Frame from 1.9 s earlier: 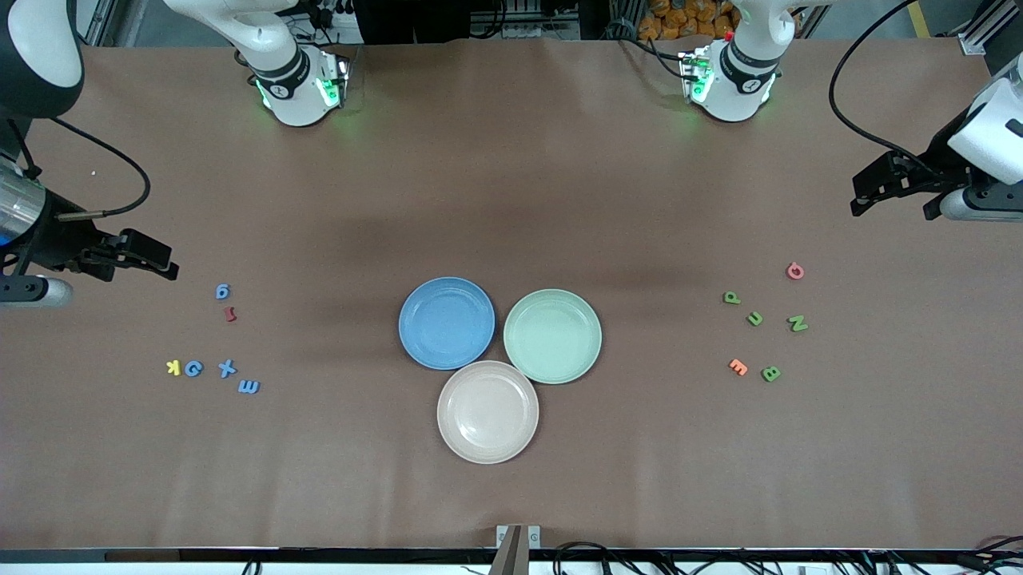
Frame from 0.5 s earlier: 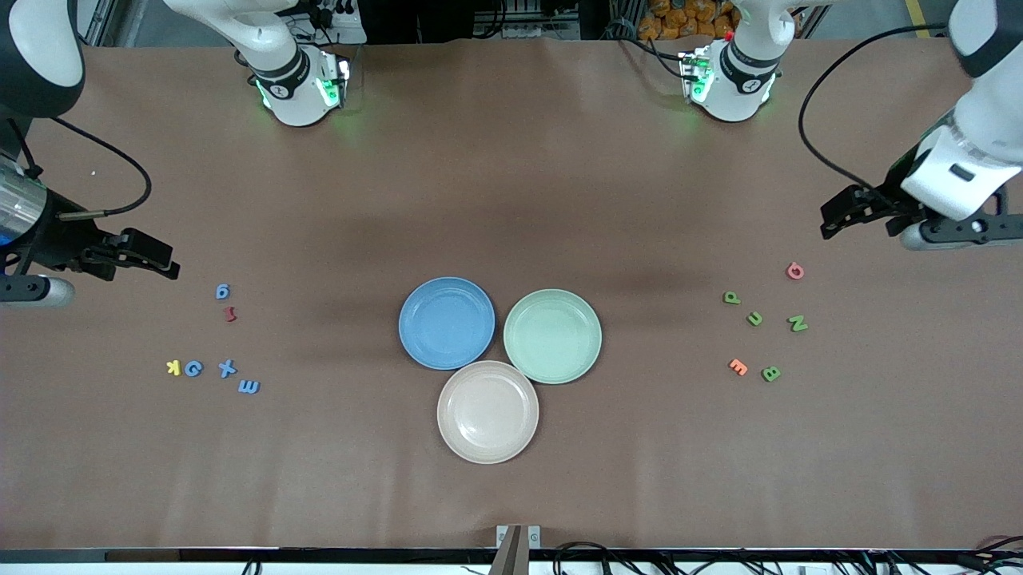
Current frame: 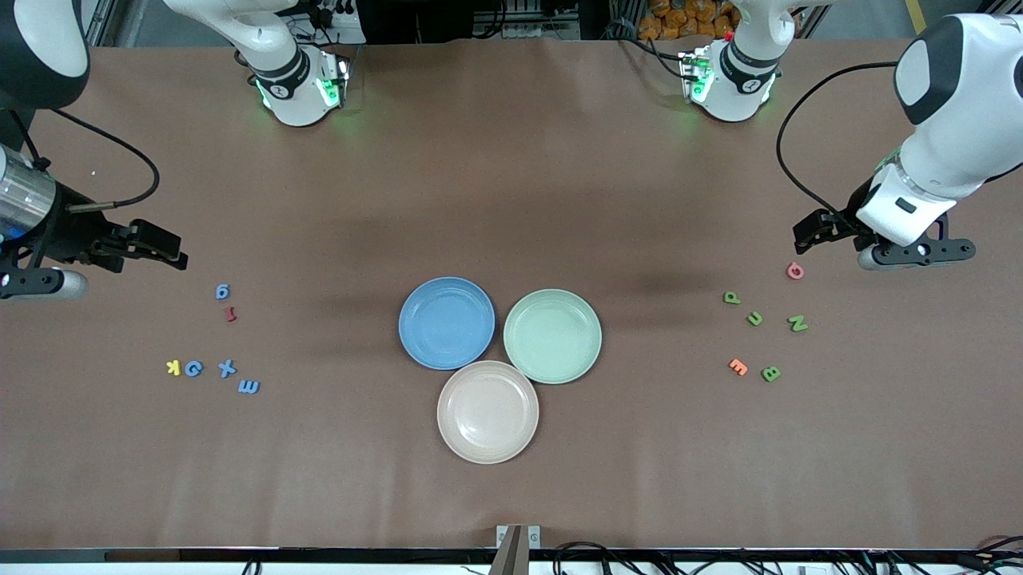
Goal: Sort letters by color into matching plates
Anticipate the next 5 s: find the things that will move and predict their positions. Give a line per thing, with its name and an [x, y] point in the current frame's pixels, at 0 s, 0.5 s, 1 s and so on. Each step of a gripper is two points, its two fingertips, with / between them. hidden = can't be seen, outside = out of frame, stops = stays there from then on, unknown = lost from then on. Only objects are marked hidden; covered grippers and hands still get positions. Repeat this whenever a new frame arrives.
robot's left gripper: [800, 250]/[854, 247] [801, 266]/[851, 260] [802, 281]/[845, 268] [802, 309]/[831, 281] [771, 314]/[794, 283] [749, 326]/[771, 293] [750, 333]/[771, 301] [743, 336]/[763, 305] [741, 337]/[761, 306] [741, 337]/[761, 307] [746, 332]/[755, 318]
robot's right gripper: [124, 267]/[183, 264] [123, 260]/[181, 257] [128, 256]/[187, 252] [160, 238]/[212, 228] [124, 235]/[176, 222] [99, 249]/[150, 239] [90, 249]/[145, 241] [92, 249]/[147, 239] [76, 248]/[133, 240] stops

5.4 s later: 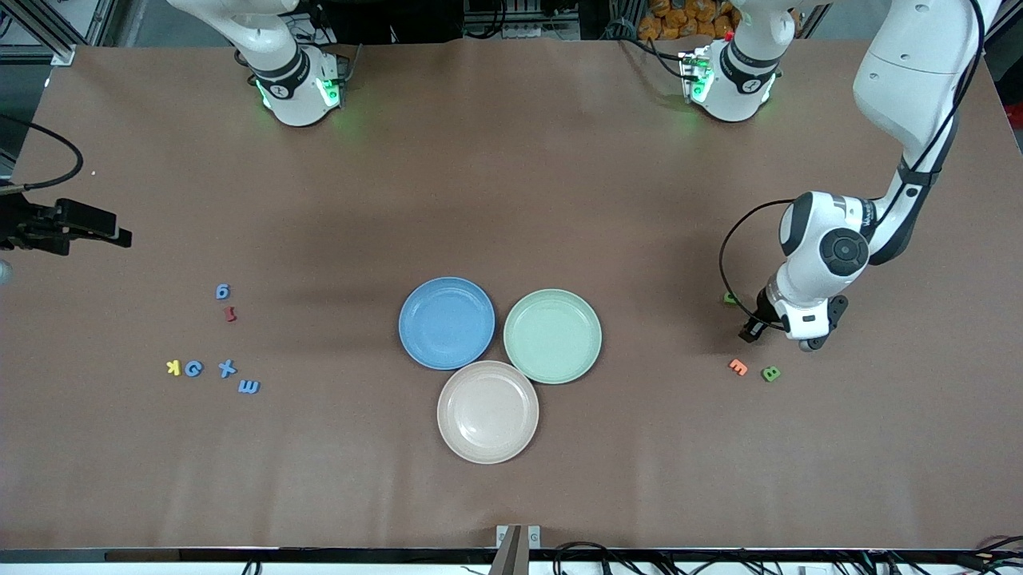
robot's left gripper: [747, 331]/[754, 320] [720, 334]/[728, 325] [653, 318]/[664, 310] [574, 296]/[586, 288] [561, 303]/[572, 295] [561, 315]/[581, 304] [585, 332]/[619, 309] [621, 329]/[658, 309] [663, 324]/[704, 310] [673, 301]/[717, 295] [690, 300]/[735, 298]
robot's right gripper: [73, 248]/[129, 240] [73, 248]/[130, 240] [74, 248]/[131, 240] [64, 248]/[124, 241] [59, 247]/[119, 241] [58, 247]/[118, 242] [51, 247]/[113, 242] [49, 251]/[111, 246] [54, 256]/[116, 250] [63, 262]/[127, 253] [60, 250]/[126, 240]

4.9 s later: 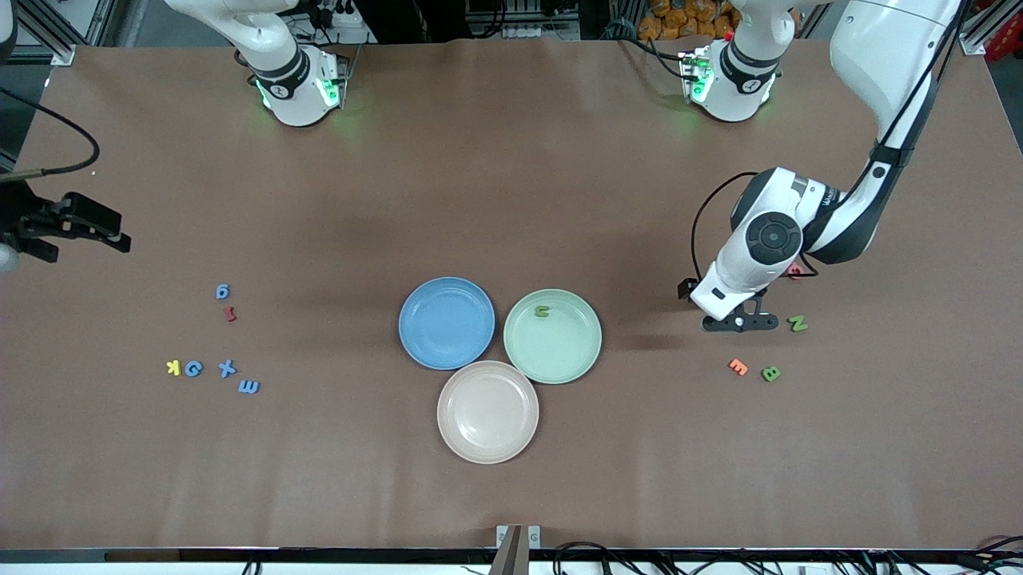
robot's left gripper: [690, 299]/[734, 297] [696, 309]/[742, 306] [704, 319]/[744, 299] [705, 321]/[742, 298] [703, 327]/[741, 304] [704, 343]/[745, 321] [708, 345]/[742, 315] [711, 345]/[730, 306] [731, 349]/[741, 309] [719, 330]/[728, 293] [734, 327]/[737, 289]
robot's right gripper: [61, 256]/[127, 246] [62, 237]/[128, 227] [60, 234]/[125, 229] [60, 235]/[125, 231] [62, 237]/[126, 233] [63, 237]/[127, 233] [63, 237]/[128, 232] [63, 236]/[127, 232] [55, 236]/[119, 233] [47, 227]/[110, 226] [43, 224]/[105, 224]

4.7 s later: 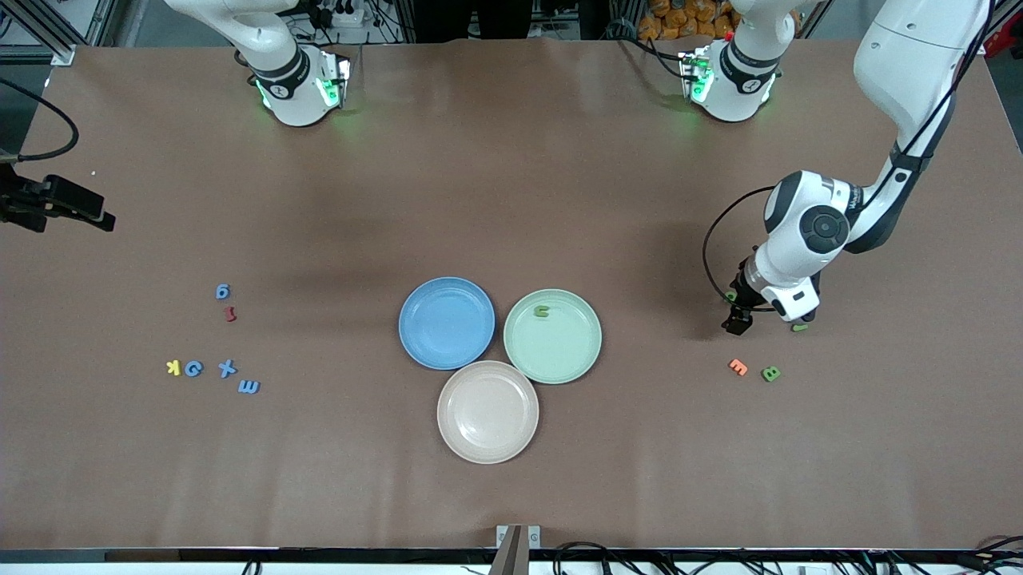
robot's left gripper: [726, 327]/[733, 289] [733, 324]/[736, 286] [728, 321]/[732, 284] [726, 323]/[730, 288] [729, 316]/[729, 303] [728, 319]/[728, 307] [685, 326]/[688, 315] [670, 329]/[675, 318] [644, 334]/[649, 323] [599, 324]/[606, 314] [576, 334]/[583, 324]
robot's right gripper: [49, 226]/[111, 225] [38, 223]/[100, 221] [41, 222]/[104, 219] [32, 226]/[96, 223] [29, 235]/[94, 232] [30, 236]/[95, 233] [32, 239]/[97, 235] [33, 242]/[98, 239] [41, 246]/[105, 242] [62, 269]/[124, 266] [137, 296]/[188, 293]

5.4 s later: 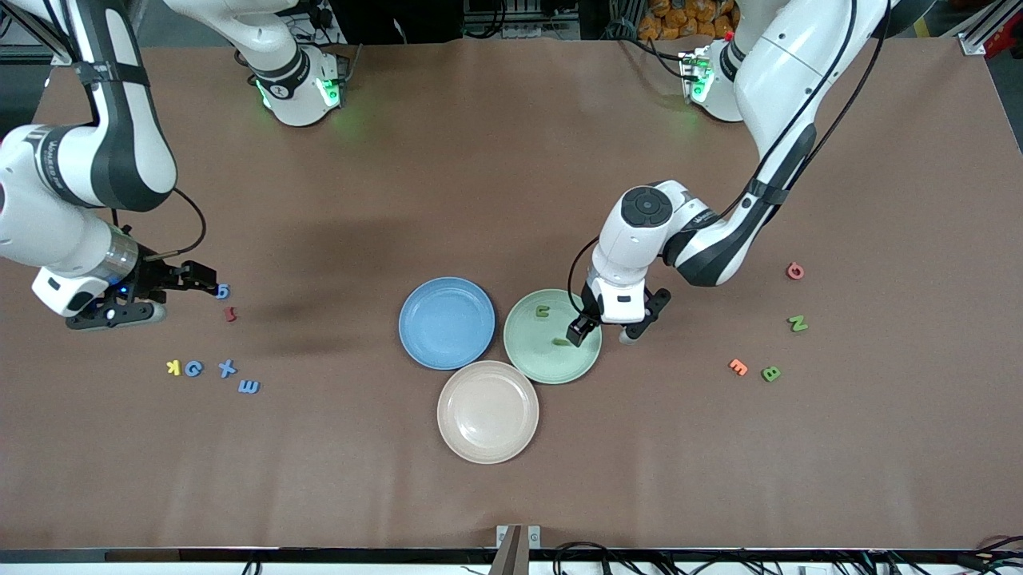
green letter P: [561, 342] [533, 349] [524, 351] stops
robot's left gripper: [575, 342]/[591, 324] [593, 353]/[619, 324] [639, 369]/[667, 341] [691, 378]/[721, 351] [738, 370]/[774, 347] [752, 374]/[785, 349] [761, 375]/[793, 350] [757, 378]/[788, 353] [759, 380]/[791, 356] [760, 380]/[789, 358] [769, 377]/[781, 368]
robot's right gripper: [167, 298]/[215, 290] [177, 285]/[221, 272] [169, 283]/[213, 269] [172, 287]/[214, 275] [175, 297]/[216, 286] [179, 298]/[220, 288] [195, 295]/[234, 286] [198, 292]/[237, 283] [203, 291]/[236, 284] [211, 291]/[230, 287] [213, 292]/[228, 288]

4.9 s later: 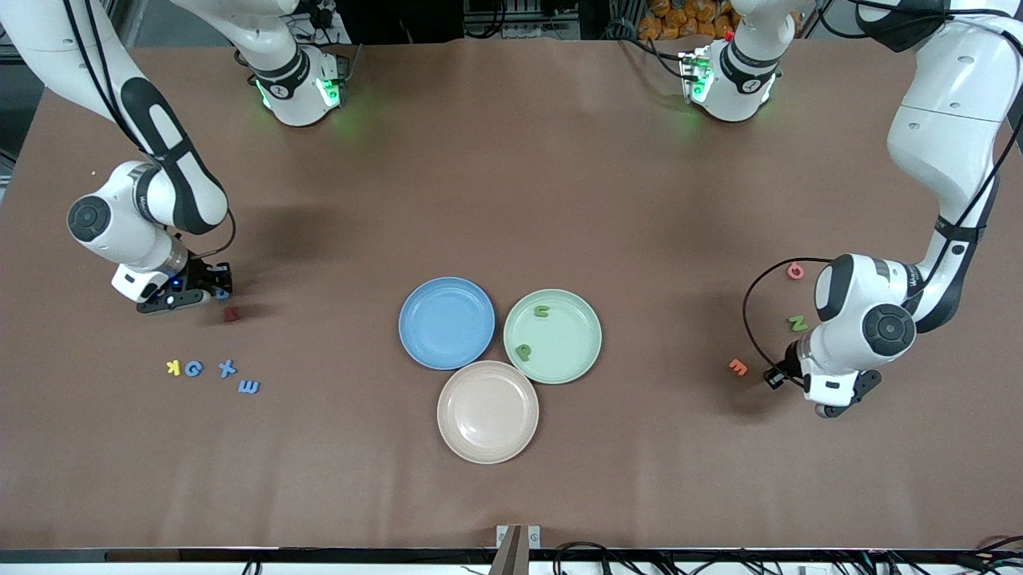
blue letter g: [221, 292] [221, 293] [221, 294] [222, 299] [235, 307] [296, 308] [348, 307] hidden hidden [452, 321] [452, 321]
robot's left gripper: [768, 378]/[781, 367] [770, 378]/[781, 369] [758, 386]/[769, 376] [660, 367]/[671, 356] [584, 340]/[594, 328] [570, 334]/[590, 313] [611, 341]/[643, 312] [679, 342]/[716, 319] [717, 323]/[758, 310] [761, 318]/[803, 310] [775, 316]/[815, 310]
robot's right gripper: [212, 292]/[229, 288] [214, 292]/[227, 289] [215, 292]/[226, 290] [219, 297]/[230, 295] [222, 303]/[233, 301] [299, 309]/[310, 308] [371, 303]/[383, 303] [432, 313]/[443, 315] [413, 319]/[446, 326] [362, 339]/[402, 347] [273, 350]/[314, 353]

